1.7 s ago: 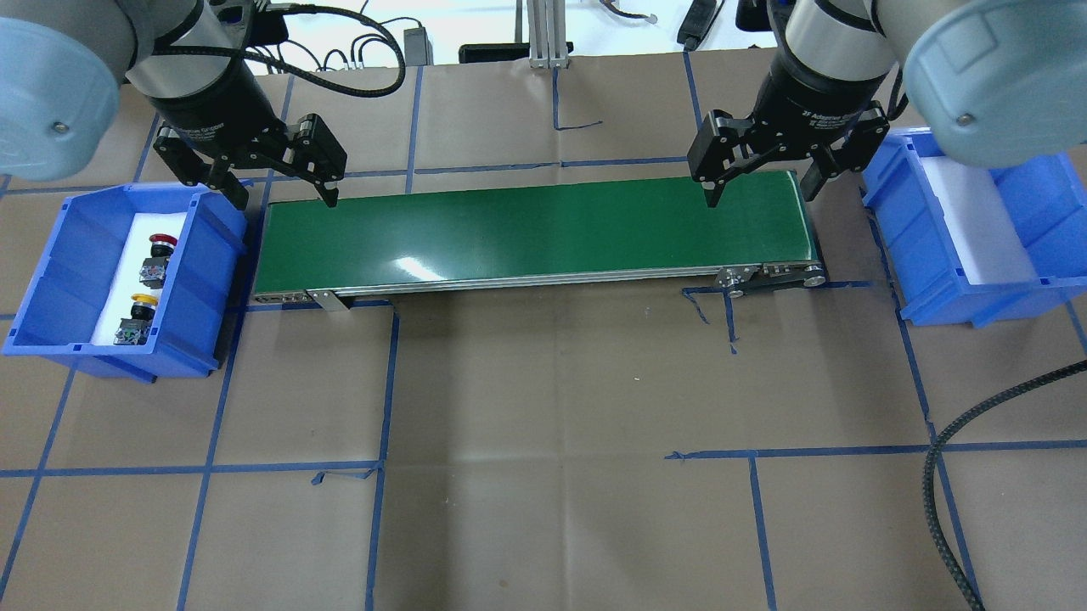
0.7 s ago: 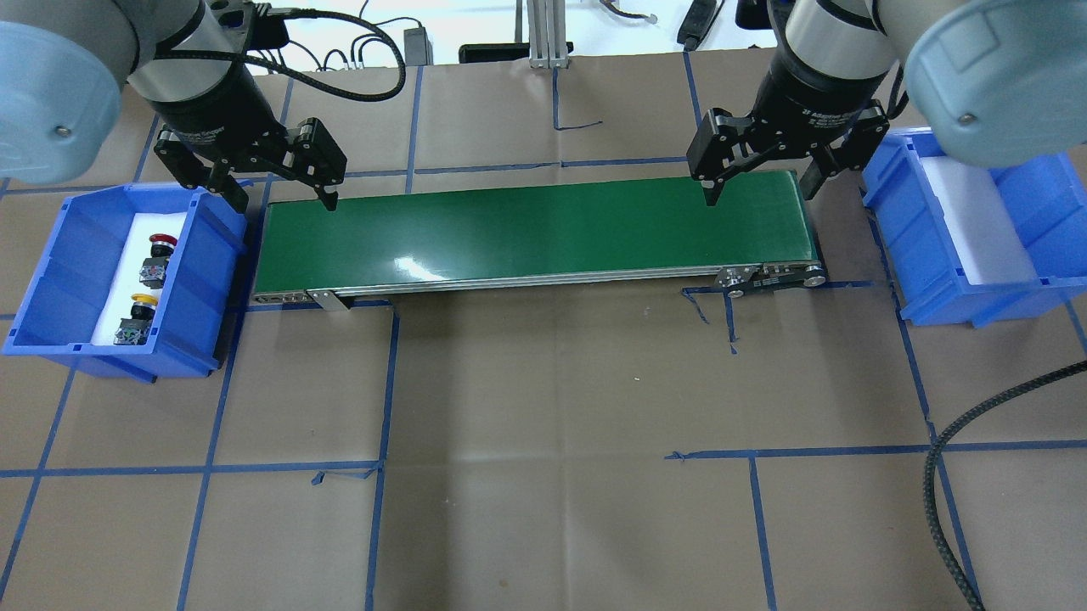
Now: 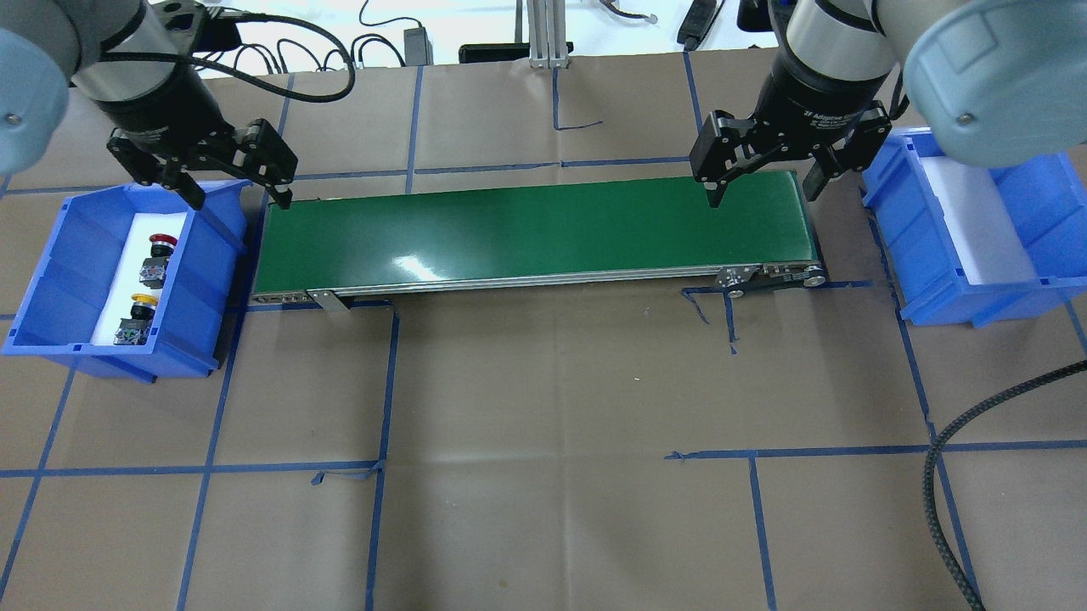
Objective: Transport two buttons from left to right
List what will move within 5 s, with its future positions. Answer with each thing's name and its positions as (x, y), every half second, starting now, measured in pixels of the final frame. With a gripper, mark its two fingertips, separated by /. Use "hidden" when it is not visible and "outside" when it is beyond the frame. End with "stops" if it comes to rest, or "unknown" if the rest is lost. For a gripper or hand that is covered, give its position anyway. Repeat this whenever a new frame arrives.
yellow-capped push button: (138, 319) (138, 319) (138, 319) (138, 319) (138, 319) (138, 319) (138, 319) (136, 318) (123, 298) (100, 259) (78, 220)
robot's left gripper: (207, 204)/(286, 203) (76, 217)/(151, 215) outside/(52, 251) (7, 264)/(72, 263) (62, 289)/(123, 288) (104, 311)/(162, 310) (116, 315)/(171, 314) (122, 321)/(164, 320) (118, 314)/(143, 314) (60, 272)/(88, 272) (59, 220)/(88, 220)

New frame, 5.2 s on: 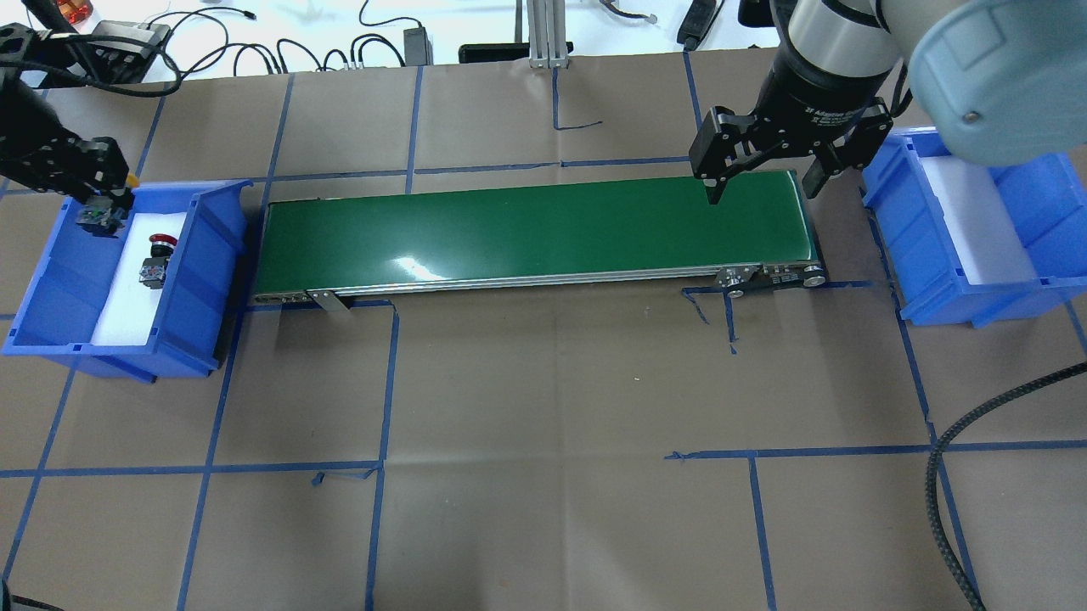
yellow-capped push button: (109, 204) (240, 198) (323, 215) (332, 229) (346, 234) (360, 233) (373, 233) (388, 231) (402, 231) (414, 229) (425, 229)
robot's left gripper: (102, 205)/(131, 204) (233, 199)/(261, 195) (311, 216)/(337, 212) (322, 234)/(347, 230) (294, 219)/(346, 209) (233, 160)/(304, 152) (118, 162)/(190, 159) (38, 200)/(104, 198) (60, 230)/(123, 228) (97, 244)/(156, 243) (126, 260)/(182, 259)

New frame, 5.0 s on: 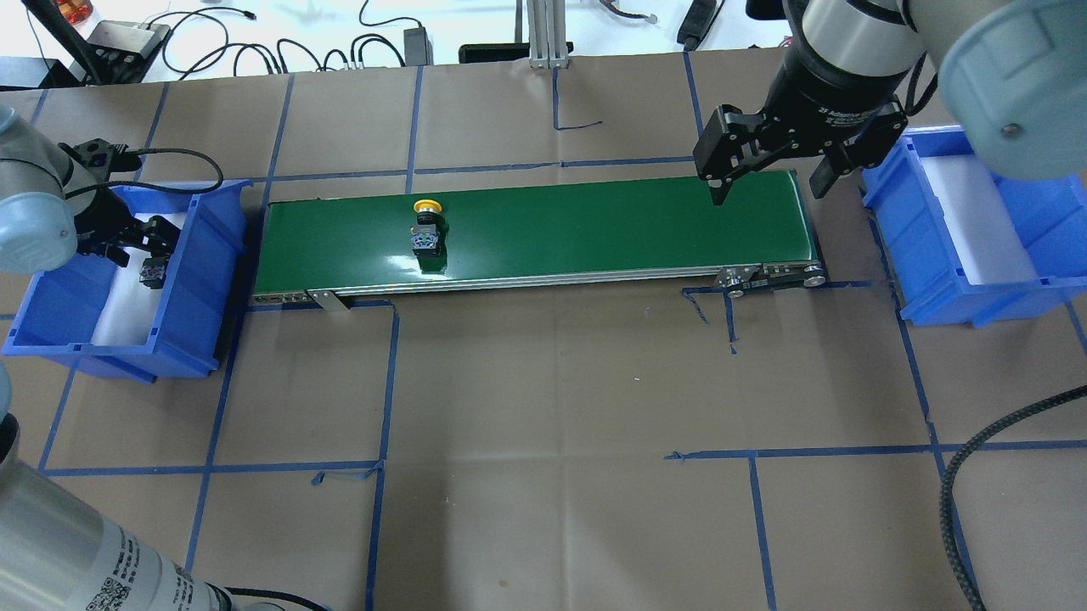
yellow-capped push button: (426, 229) (438, 228) (450, 227) (462, 226) (474, 226) (486, 225) (499, 224) (514, 222) (528, 222) (543, 221) (557, 220)
red-capped push button: (158, 260) (158, 260) (154, 255) (131, 234) (119, 200) (152, 180) (250, 183) (287, 210) (306, 224) (307, 224) (320, 229)
robot's left gripper: (127, 261)/(183, 260) (134, 266)/(187, 264) (147, 264)/(172, 264) (122, 241)/(147, 241) (71, 199)/(99, 198) (150, 174)/(178, 174) (242, 186)/(271, 185) (276, 218)/(302, 218) (297, 230)/(323, 231) (300, 230)/(325, 230) (288, 225)/(327, 226)
robot's right gripper: (719, 196)/(810, 190) (717, 196)/(809, 191) (715, 193)/(807, 188) (715, 198)/(806, 193) (715, 200)/(806, 196) (715, 201)/(806, 197) (711, 196)/(800, 192) (705, 188)/(792, 184) (697, 166)/(781, 162) (689, 165)/(766, 160) (684, 167)/(759, 164)

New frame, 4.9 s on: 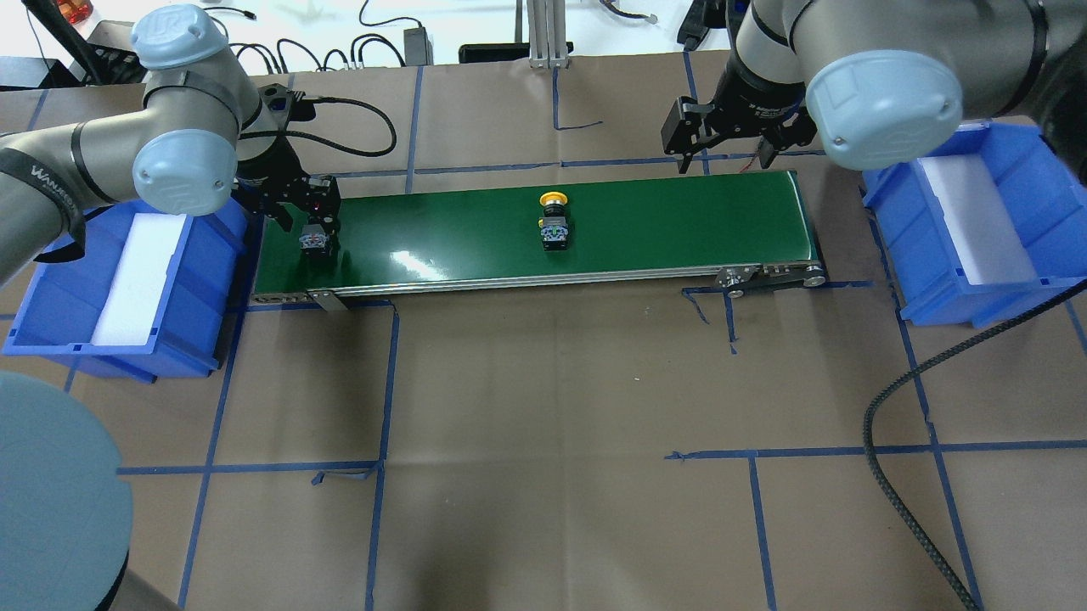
yellow-capped push button: (554, 221) (570, 219) (584, 219) (600, 218) (615, 217) (629, 216) (643, 215) (659, 214) (675, 214) (690, 212) (719, 198)
red-capped push button: (316, 229) (334, 231) (348, 229) (364, 229) (379, 229) (393, 228) (407, 227) (422, 226) (436, 225) (451, 224) (465, 222)
robot's left gripper: (295, 227)/(325, 228) (263, 202)/(323, 205) (238, 170)/(303, 174) (222, 178)/(296, 182) (240, 220)/(319, 225) (239, 238)/(319, 243) stops
robot's right gripper: (685, 166)/(760, 162) (684, 180)/(757, 176) (690, 185)/(762, 181) (686, 188)/(758, 184) (683, 186)/(754, 183) (678, 191)/(747, 188) (669, 199)/(732, 197) (663, 206)/(725, 207) (662, 213)/(724, 214) (661, 227)/(721, 228) (681, 224)/(708, 224)

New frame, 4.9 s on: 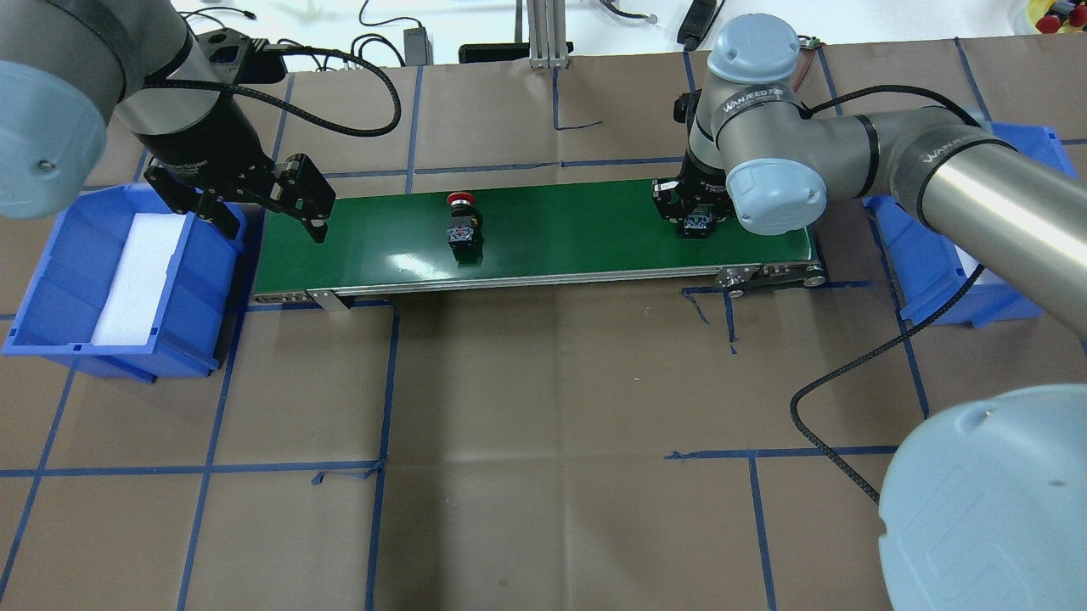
yellow-capped push button: (696, 209) (803, 156) (934, 114) (1012, 150) (990, 204) (984, 223) (979, 241) (975, 258) stops
red-capped push button: (462, 222) (478, 221) (492, 221) (506, 219) (523, 217) (538, 216) (553, 215) (569, 214) (585, 213) (600, 212) (615, 210)
robot's right gripper: (678, 226)/(709, 226) (716, 179)/(745, 180) (909, 131)/(943, 130) (1015, 170)/(1047, 164) (978, 226)/(1006, 221) (957, 266)/(984, 262) (963, 281)/(993, 276) (954, 274)/(1016, 265) (1004, 201)/(1077, 188) (1014, 114)/outside (863, 95)/(946, 89)

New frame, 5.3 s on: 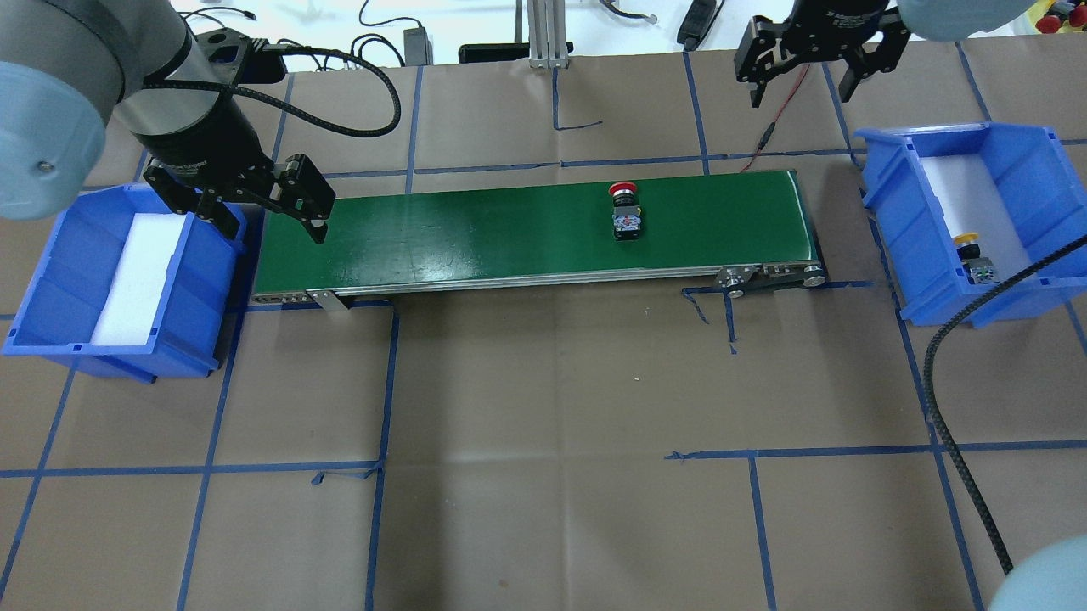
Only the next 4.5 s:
red-capped push button: (625, 210) (640, 209) (655, 208) (669, 207) (684, 206) (699, 205) (723, 186) (765, 159) (942, 110) (1005, 120)
robot's right gripper: (763, 100)/(845, 96) (718, 117)/(794, 113) (698, 150)/(767, 147) (684, 171)/(748, 170) (675, 191)/(738, 192) (674, 212)/(734, 214) (693, 212)/(723, 212) (748, 163)/(777, 163) (937, 110)/(971, 108) (980, 146)/(1010, 143)

